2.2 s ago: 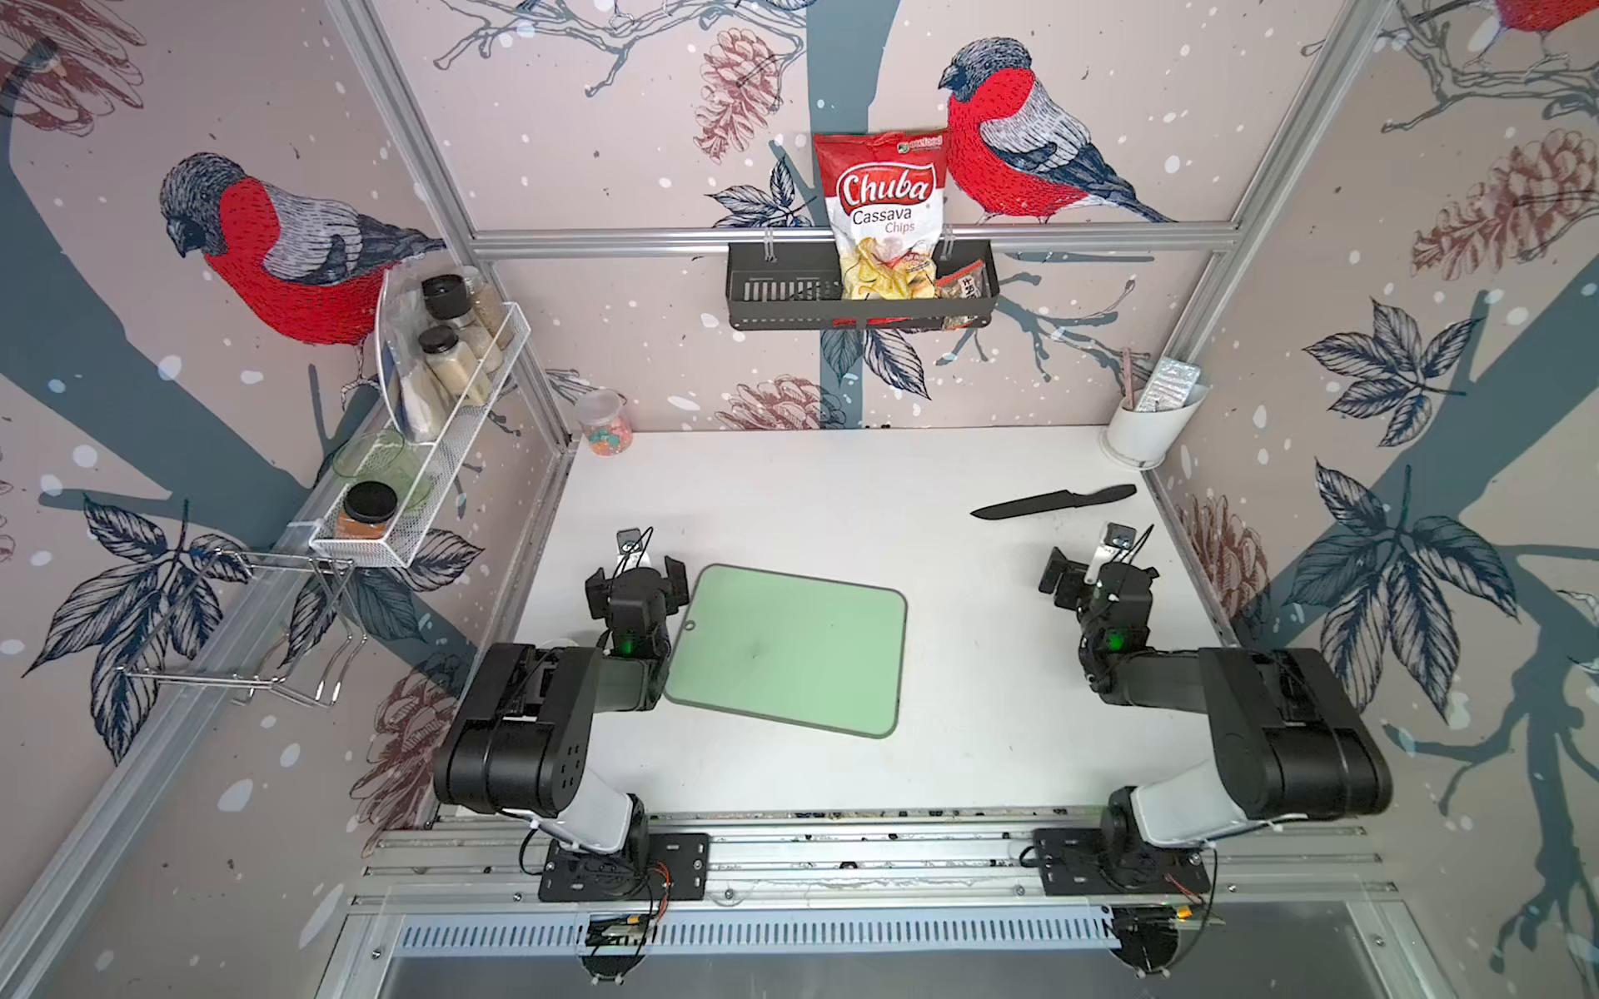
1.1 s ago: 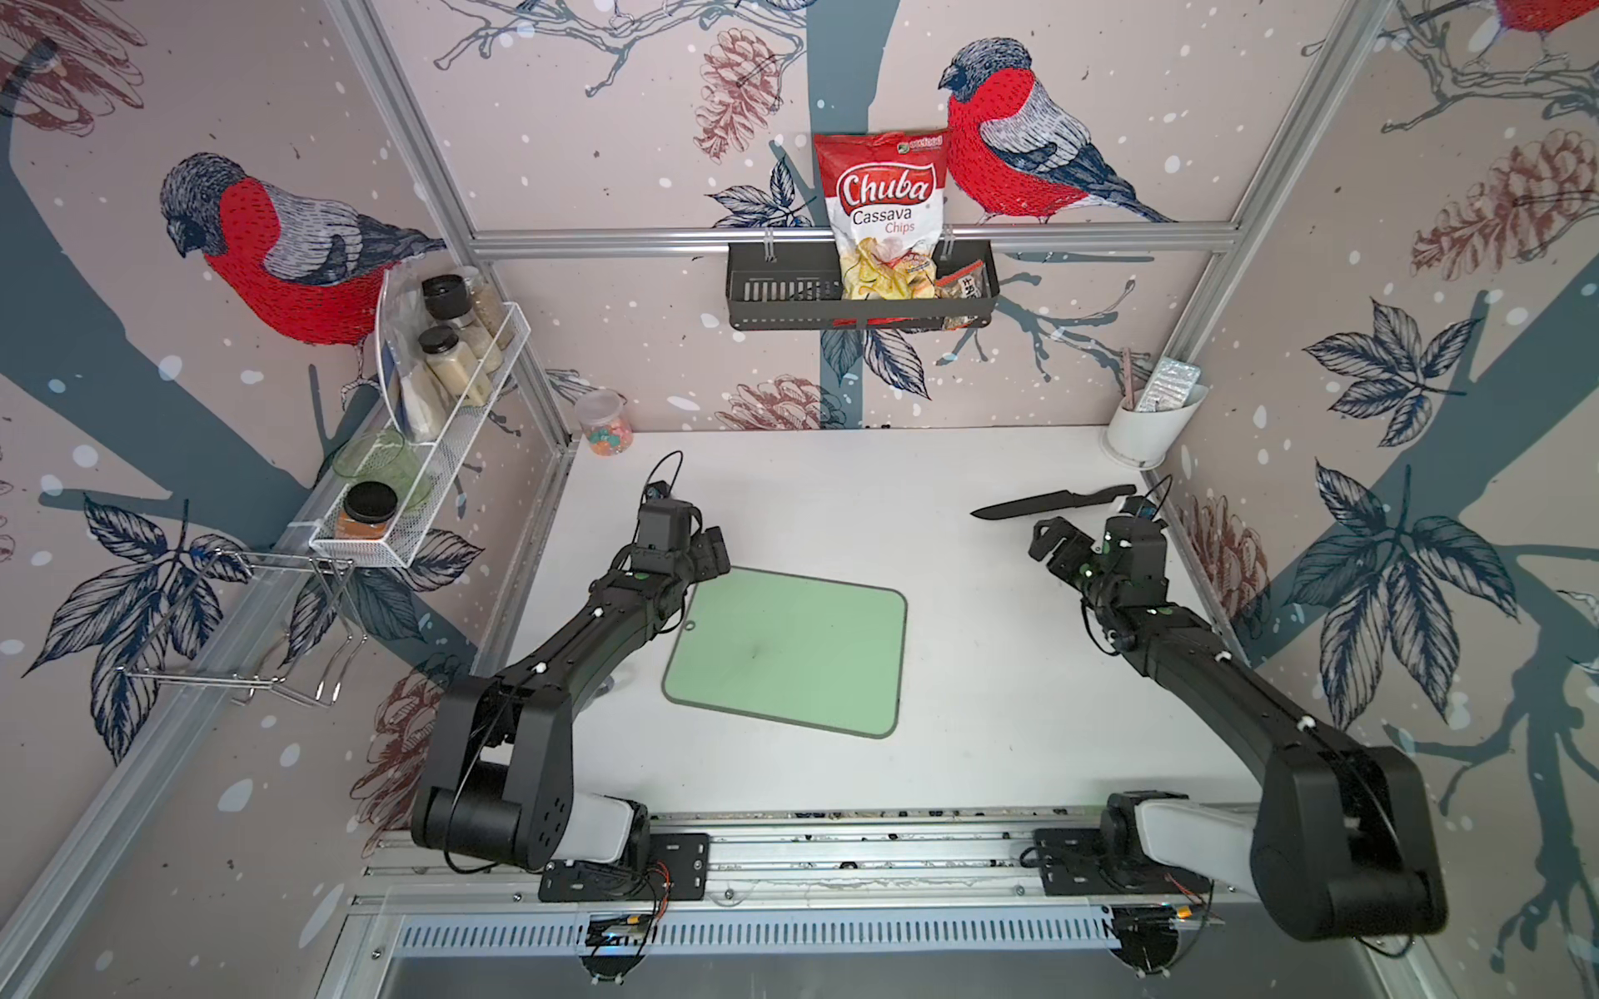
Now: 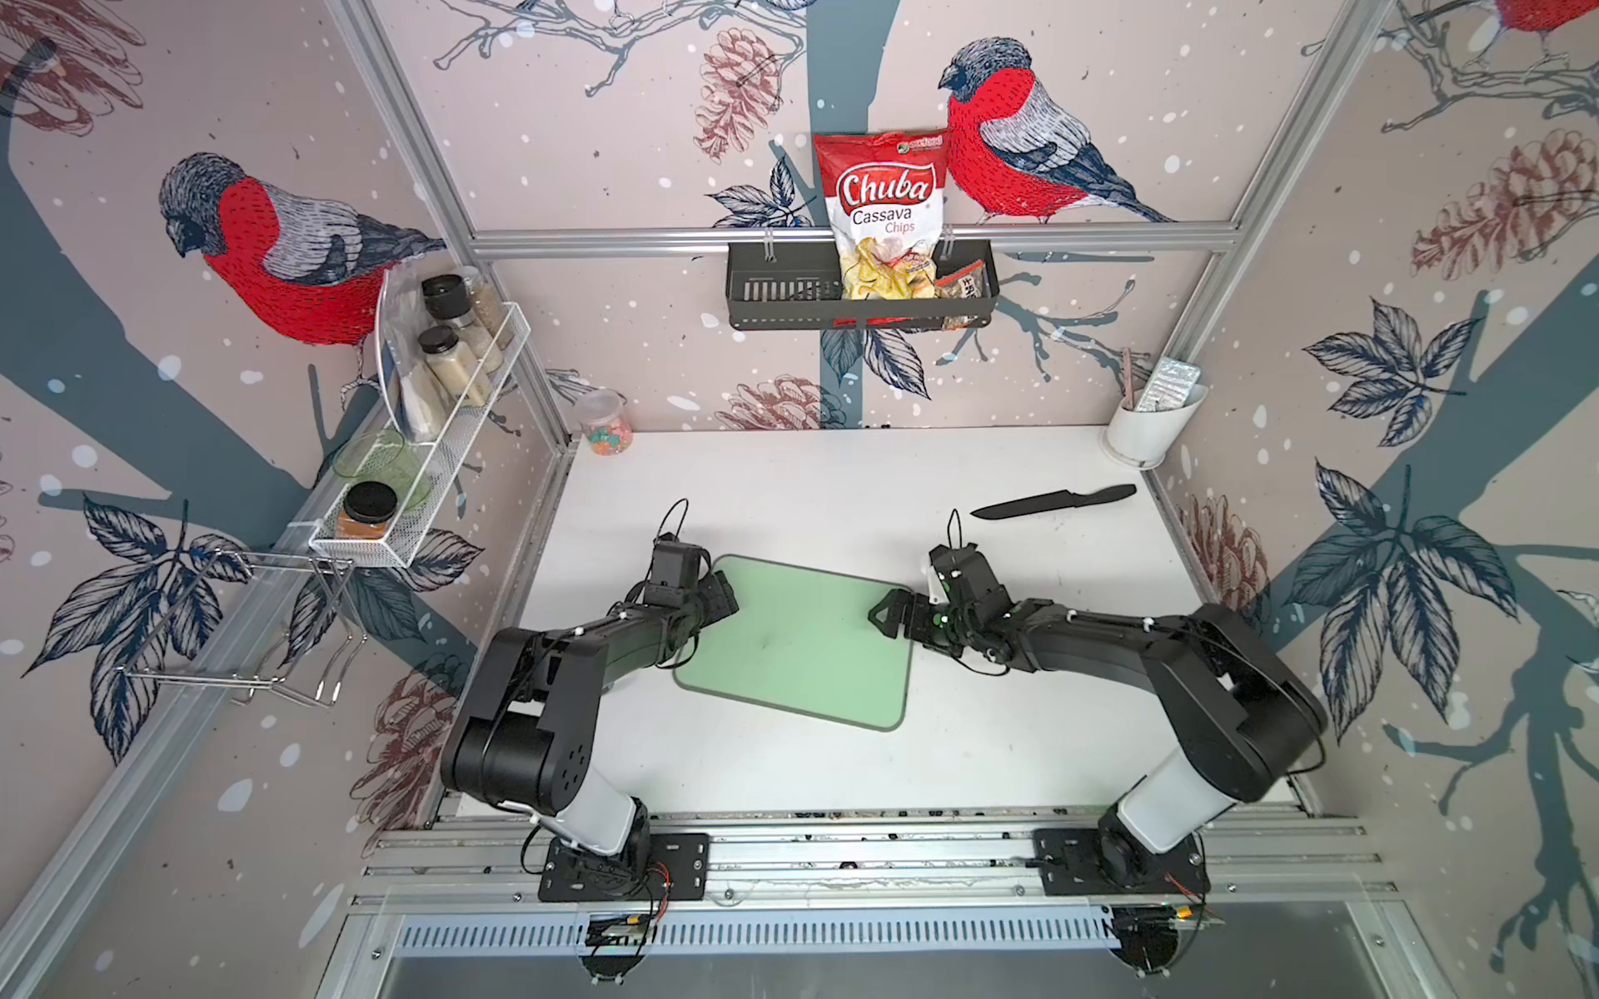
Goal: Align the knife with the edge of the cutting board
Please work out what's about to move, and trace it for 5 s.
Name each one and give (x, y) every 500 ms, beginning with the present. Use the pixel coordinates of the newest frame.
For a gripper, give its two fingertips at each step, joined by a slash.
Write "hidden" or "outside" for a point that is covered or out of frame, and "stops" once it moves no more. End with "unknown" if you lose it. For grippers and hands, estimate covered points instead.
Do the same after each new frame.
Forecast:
green cutting board: (795, 642) (837, 562) stops
black knife: (1052, 502) (1052, 502) (1052, 502) (1052, 502) (1052, 502) (1052, 502) (1052, 502) (1053, 503) (1059, 512) (1048, 537) (1019, 567)
left gripper: (712, 579)/(727, 612) (750, 534)/(757, 569) (753, 535)/(763, 568) (751, 534)/(762, 566) (744, 524)/(759, 555) (728, 533)/(743, 570) (730, 590)/(743, 632) (720, 607)/(732, 652) stops
right gripper: (874, 619)/(897, 594) (902, 527)/(914, 504) (902, 534)/(913, 510) (893, 538)/(904, 512) (906, 531)/(918, 500) (969, 501)/(982, 462) (1035, 466)/(1050, 432) (1044, 477)/(1057, 453) (1057, 475)/(1099, 502) (1036, 509)/(1079, 538) (998, 555)/(1037, 569)

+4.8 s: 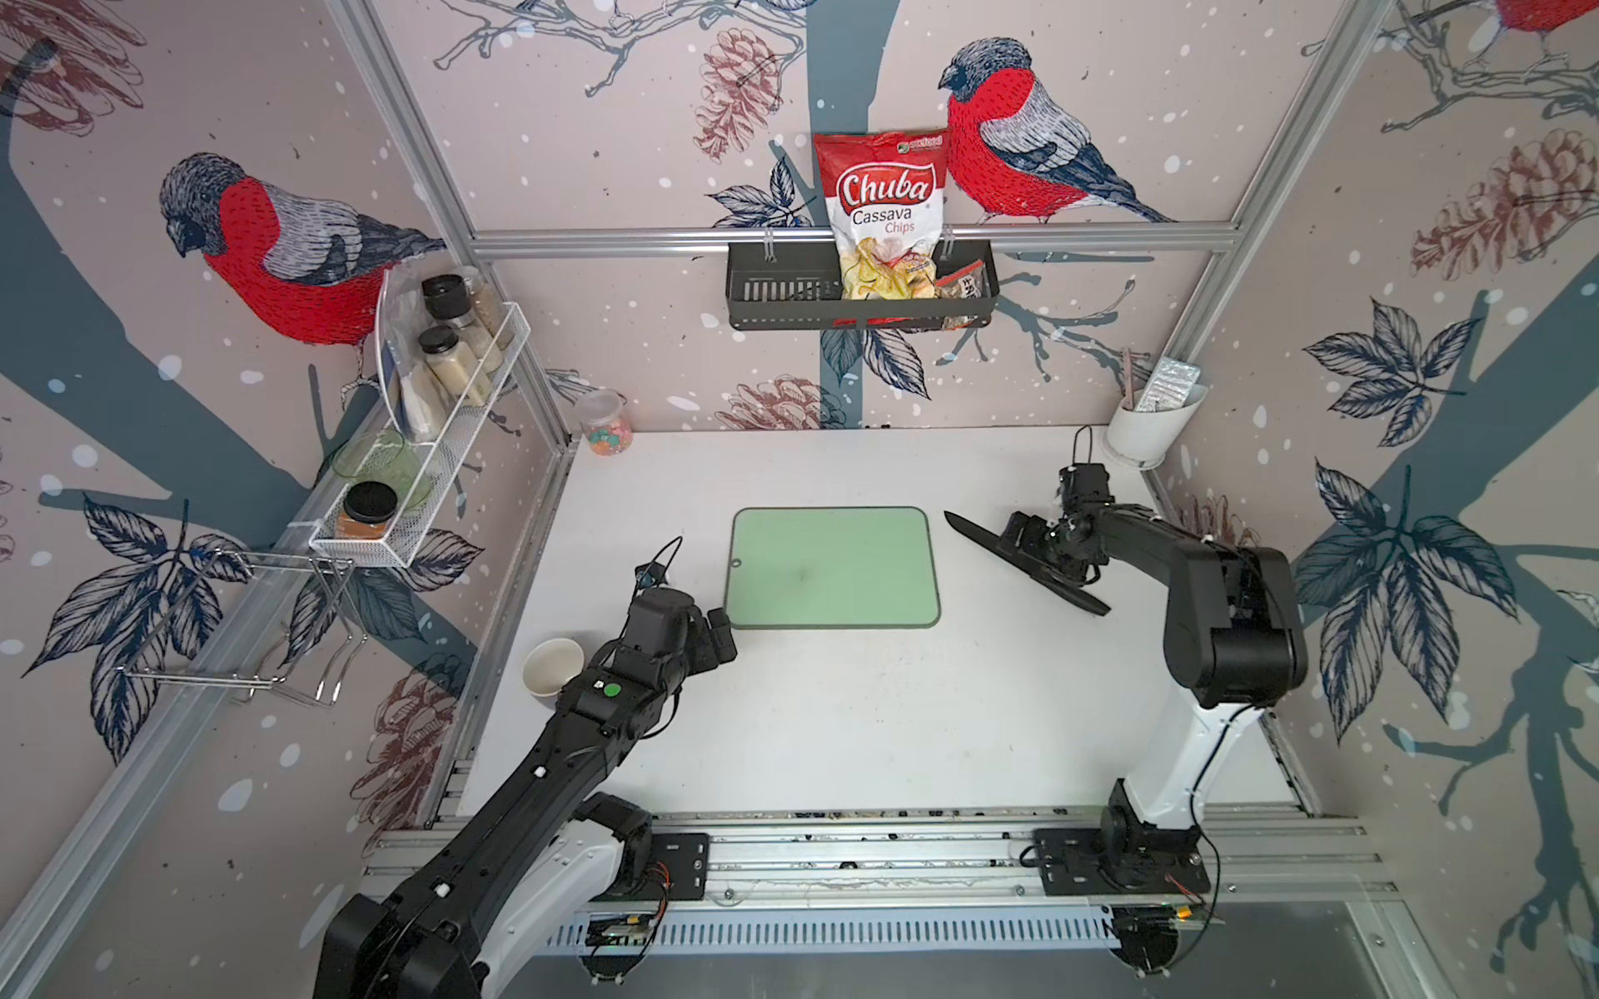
black knife: (1027, 562) (1002, 577) (982, 599) (989, 599) (992, 603) (982, 605) (944, 593) (930, 603) (927, 612) stops
left gripper: (720, 612)/(732, 657) (720, 612)/(732, 657) (720, 612)/(732, 657) (720, 614)/(732, 659) (718, 612)/(730, 657) (704, 615)/(721, 659) (678, 630)/(706, 670) stops
right gripper: (1009, 542)/(1049, 564) (974, 582)/(1012, 577) (959, 624)/(997, 612) (975, 622)/(1003, 616) (982, 626)/(1009, 621) (971, 631)/(997, 626) (932, 630)/(959, 625) (916, 640)/(945, 637) (912, 650)/(942, 647) stops

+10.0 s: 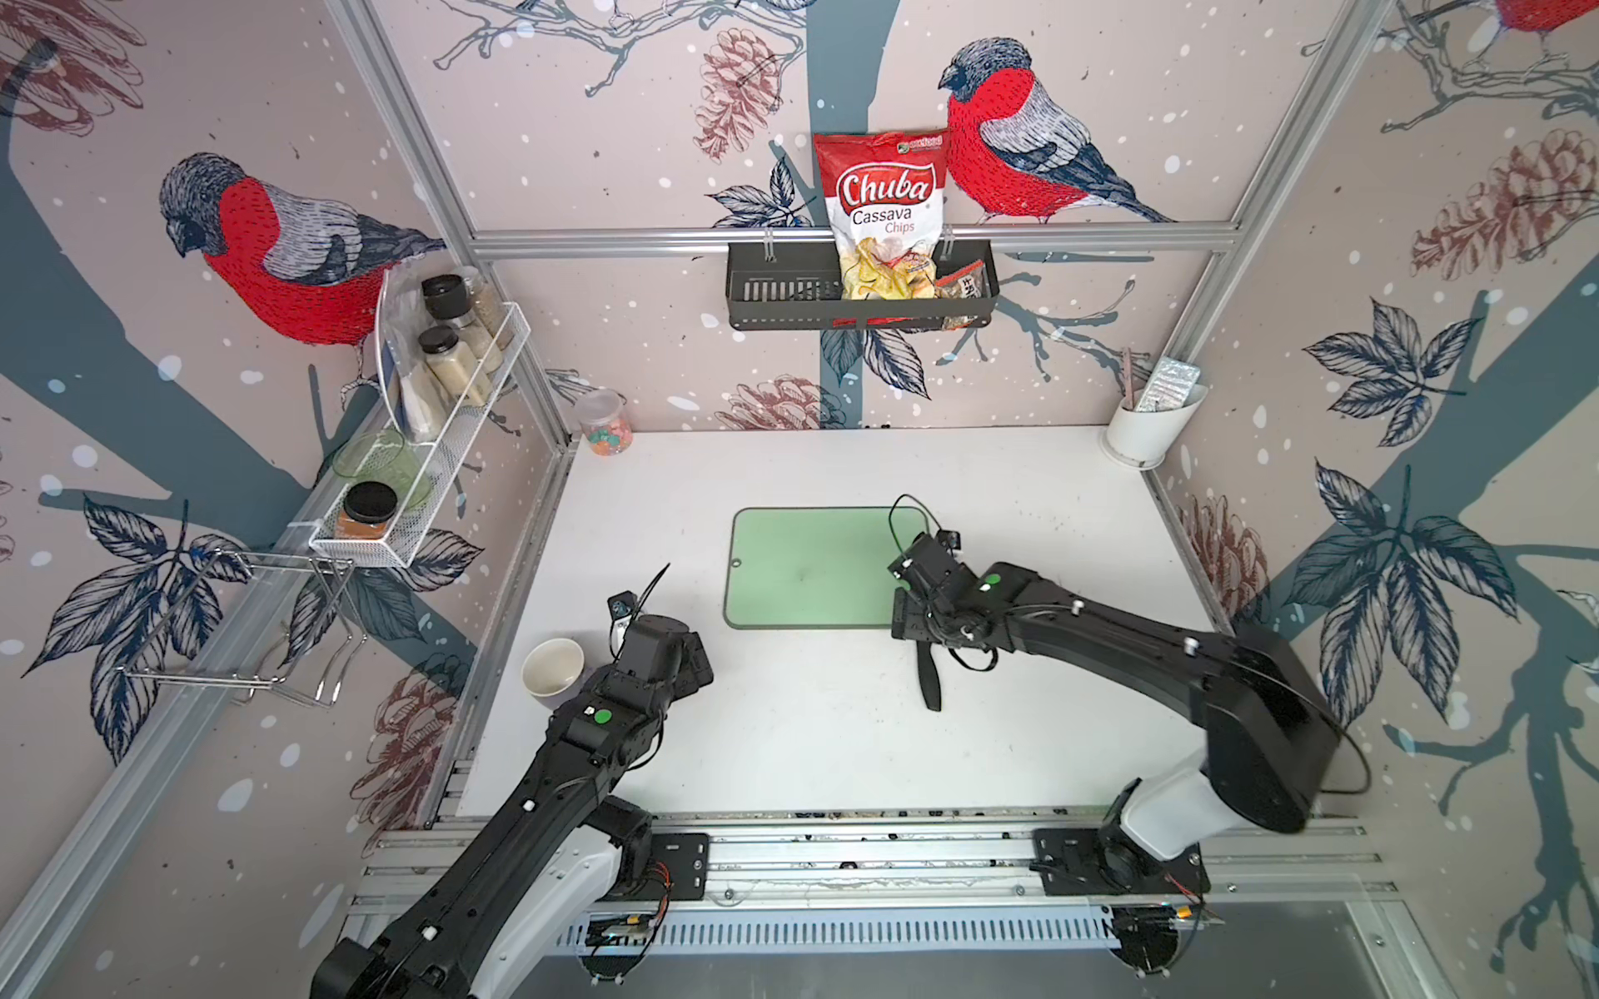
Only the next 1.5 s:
left gripper: (682, 634)/(709, 677) (602, 634)/(685, 612) (607, 602)/(690, 599) (605, 552)/(677, 544)
right gripper: (897, 634)/(944, 632) (1057, 584)/(1087, 549) (1067, 592)/(1119, 602) (1064, 542)/(1129, 564)

